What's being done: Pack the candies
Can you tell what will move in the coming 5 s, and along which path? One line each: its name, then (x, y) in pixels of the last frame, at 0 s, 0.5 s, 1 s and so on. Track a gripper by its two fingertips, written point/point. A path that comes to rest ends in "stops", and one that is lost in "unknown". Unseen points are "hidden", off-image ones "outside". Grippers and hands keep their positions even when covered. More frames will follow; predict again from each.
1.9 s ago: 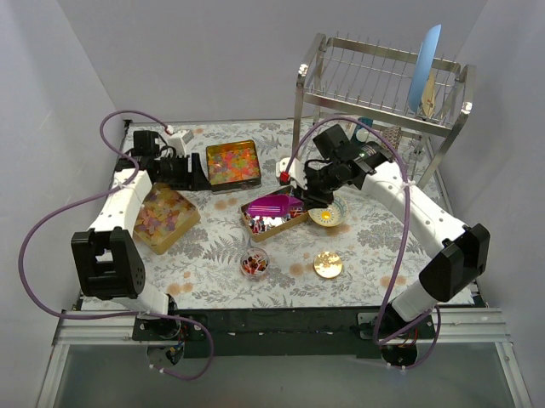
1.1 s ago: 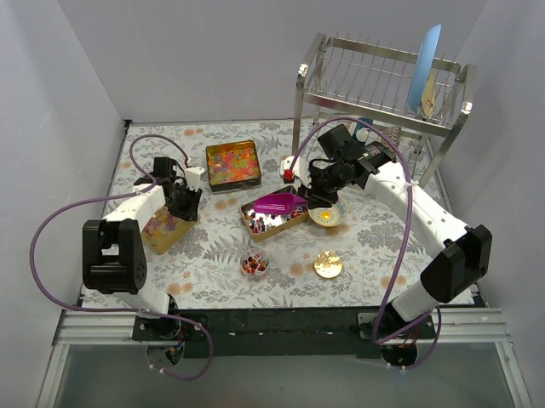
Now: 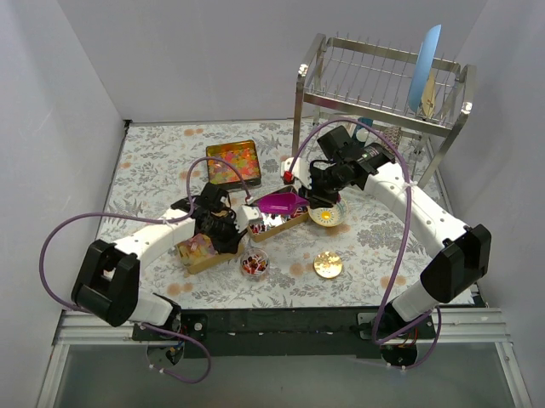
gold tin of pastel candies: (207, 241) (228, 232) (237, 229) (237, 227) (237, 227) (237, 227) (238, 228) (239, 228) (239, 228) (239, 231) (239, 234)
gold tin of lollipops: (275, 213) (285, 208) (293, 205) (293, 204) (293, 204) (293, 204) (295, 204) (295, 204) stops
magenta scoop: (288, 202) (301, 201) (308, 190) (277, 184) (262, 195) (254, 201) (251, 202) (249, 206) (253, 207) (249, 214) (245, 220)
patterned bowl with yellow centre: (327, 212) (336, 211) (345, 210) stops
robot's left gripper: (236, 251)/(237, 252) (256, 247)/(256, 248) (264, 232)/(268, 245) (187, 202)/(188, 202) (198, 245)/(199, 243) (208, 253)/(208, 251) (211, 254)/(212, 253) (211, 254)/(212, 252) (212, 255)/(213, 253) stops
robot's right gripper: (311, 206)/(311, 197) (318, 207)/(318, 199) (322, 195)/(323, 187) (295, 178)/(292, 170) (281, 175)/(275, 168) (274, 180)/(267, 175) (266, 185)/(258, 181) (264, 194)/(256, 189) (272, 188)/(264, 184) (267, 193)/(260, 189) (265, 207)/(259, 202)

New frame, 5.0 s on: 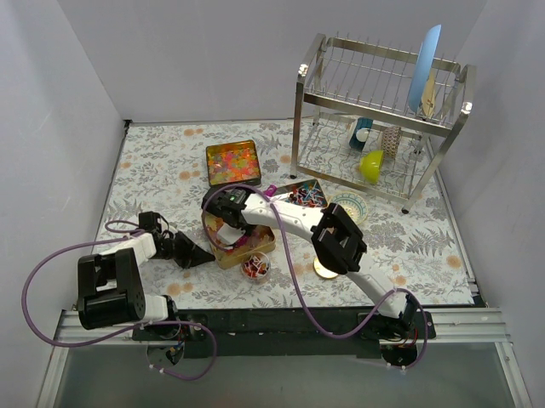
gold tin of pastel candies: (239, 234) (237, 237) (238, 240) (239, 242) (241, 242) (244, 241) (251, 235) stops
gold tin of lollipops: (299, 202) (298, 202) (298, 202) (298, 202) (298, 202) (299, 202) (306, 205) stops
magenta scoop: (245, 220) (244, 226) (247, 228) (248, 228) (246, 230) (245, 235) (251, 231) (265, 220) (274, 234) (280, 244) (283, 243)
small clear jar: (255, 266) (257, 268) (260, 272) (262, 275) stops
patterned bowl with yellow centre: (348, 208) (348, 208) (348, 208) (348, 208) (348, 208) (348, 208) (357, 211) (362, 212) stops
robot's left gripper: (214, 258)/(215, 256) (214, 261)/(214, 260) (213, 255)/(213, 254) (220, 277)/(221, 275) (223, 268)/(224, 266) (221, 261)/(222, 259) (212, 243)/(212, 241) (206, 234)/(207, 232) (200, 223)/(201, 222) (194, 214)/(194, 212) (191, 214)/(194, 209)
robot's right gripper: (265, 206)/(259, 202) (265, 213)/(259, 209) (265, 210)/(257, 206) (261, 208)/(254, 204) (262, 216)/(255, 212) (264, 219)/(258, 214) (272, 217)/(268, 210) (295, 207)/(291, 199) (312, 206)/(306, 199) (308, 221)/(300, 215) (306, 221)/(298, 216)

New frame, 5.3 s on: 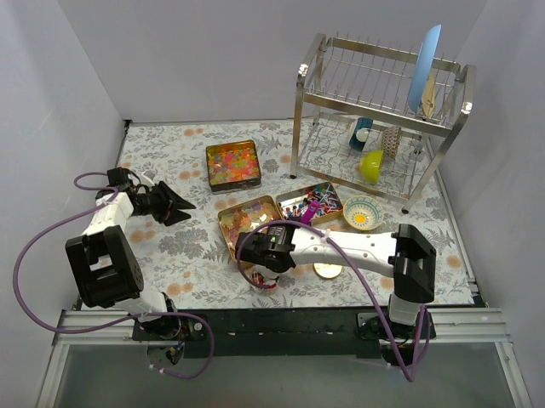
gold tin of pastel candies: (254, 232) (254, 232) (254, 232) (246, 231) (213, 227) (171, 218) (158, 213) stops
dark tin of bright star candies: (232, 166) (232, 166) (232, 166) (232, 166) (232, 166) (232, 166) (232, 166) (232, 166) (234, 173) (238, 197) (241, 213)
magenta scoop: (285, 243) (285, 233) (285, 203) (288, 180) (288, 173) (290, 168) (299, 162) (305, 158) (306, 157) (305, 160) (301, 171)
robot's left gripper: (190, 215)/(195, 207) (190, 216)/(195, 205) (207, 219)/(213, 213) (217, 230)/(224, 227) (179, 231)/(185, 227) (129, 203)/(137, 199) (172, 165)/(184, 163) (229, 159)/(231, 159) (238, 187)/(239, 187) (239, 219)/(240, 219) (229, 236)/(234, 237)
robot's right gripper: (308, 223)/(300, 218) (308, 224)/(299, 219) (324, 177)/(322, 168) (322, 179)/(323, 170) (322, 178)/(323, 169) (318, 177)/(320, 168) (327, 173)/(330, 165) (332, 170)/(335, 162) (334, 170)/(337, 162) (333, 172)/(336, 164) (333, 180)/(335, 172)

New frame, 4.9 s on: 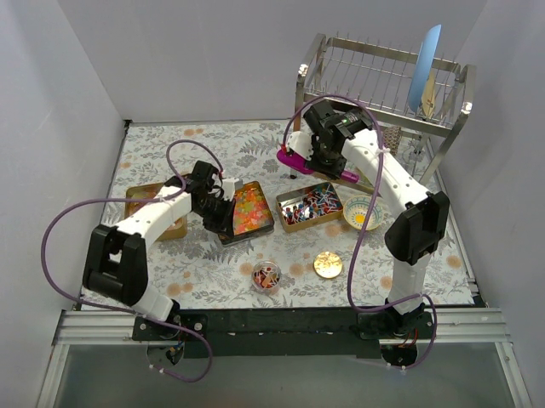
magenta scoop: (306, 166) (287, 187) (263, 190) (253, 189) (261, 187) (261, 190) (258, 199) (256, 209) (247, 216) (244, 214) (247, 218)
robot's left gripper: (232, 237)/(234, 238) (215, 182)/(225, 179) (229, 182)/(234, 178) (228, 192)/(234, 187) (208, 189)/(216, 182) (205, 230)/(206, 228) (224, 253)/(225, 252) (227, 251)/(228, 250) (227, 250)/(228, 249) stops
robot's right gripper: (334, 178)/(336, 170) (320, 192)/(320, 183) (300, 190)/(299, 181) (276, 187)/(275, 178) (280, 185)/(278, 176) (281, 180)/(277, 172) (277, 175)/(272, 168) (275, 195)/(268, 190) (269, 202)/(263, 196) (265, 212)/(260, 206) (265, 214)/(261, 207)

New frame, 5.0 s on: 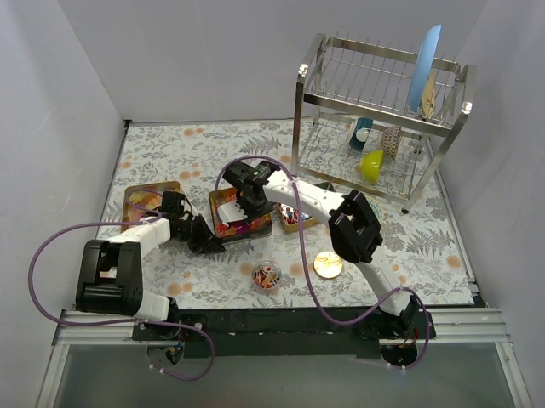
dark tin of bright star candies: (240, 213) (242, 215) (249, 220) (256, 221) (260, 220) stops
gold tin of lollipops: (309, 207) (309, 207) (309, 207) (315, 208) (319, 208) stops
magenta scoop: (247, 218) (250, 218) (256, 223) (263, 224) (265, 223) (267, 219) (271, 225) (274, 224) (285, 225) (299, 246) (291, 250)
patterned bowl with yellow centre: (363, 212) (363, 212) (363, 212) (369, 214) (372, 215) stops
robot's left gripper: (224, 249)/(225, 248) (219, 238)/(220, 237) (213, 225)/(214, 225) (214, 224)/(215, 224) (215, 222)/(216, 222) (215, 223)/(217, 222) (215, 226)/(217, 226) (215, 229)/(216, 228) (210, 221)/(220, 218) (204, 216)/(216, 212) (200, 209)/(211, 205)
robot's right gripper: (265, 214)/(260, 207) (266, 215)/(261, 209) (273, 220)/(269, 214) (281, 225)/(278, 218) (284, 221)/(282, 214) (289, 220)/(287, 213) (296, 228)/(295, 221) (296, 228)/(294, 221) (306, 221)/(304, 213) (326, 241)/(322, 234) (320, 235)/(315, 228)

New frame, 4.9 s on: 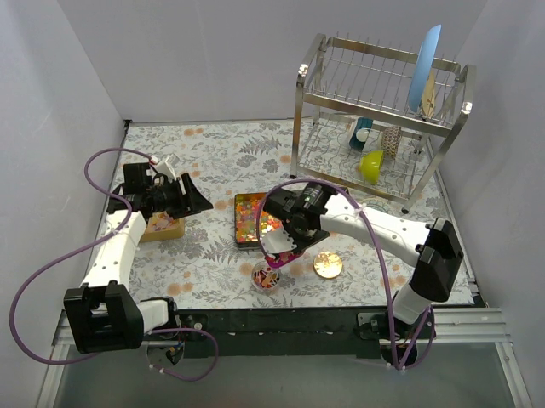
dark tin of bright star candies: (263, 219) (263, 219) (263, 219) (263, 219) (263, 219) (263, 221) (263, 226) (263, 232) stops
magenta scoop: (291, 250) (288, 247) (288, 242) (284, 199) (274, 198) (260, 206) (256, 219) (260, 231) (265, 233) (267, 231) (271, 223)
robot's left gripper: (200, 210)/(212, 205) (201, 206)/(212, 201) (203, 205)/(213, 199) (211, 225)/(214, 223) (218, 244)/(219, 242) (228, 253)/(229, 252) (234, 249)/(236, 248) (235, 241)/(236, 240) (230, 222)/(231, 221) (219, 215)/(220, 214) (213, 210)/(214, 209)
robot's right gripper: (320, 236)/(315, 228) (319, 231)/(313, 224) (315, 227)/(309, 220) (312, 191)/(307, 183) (301, 182)/(295, 176) (286, 186)/(280, 180) (281, 203)/(276, 197) (285, 218)/(280, 212) (286, 223)/(282, 217) (288, 221)/(284, 215) (297, 215)/(294, 207)

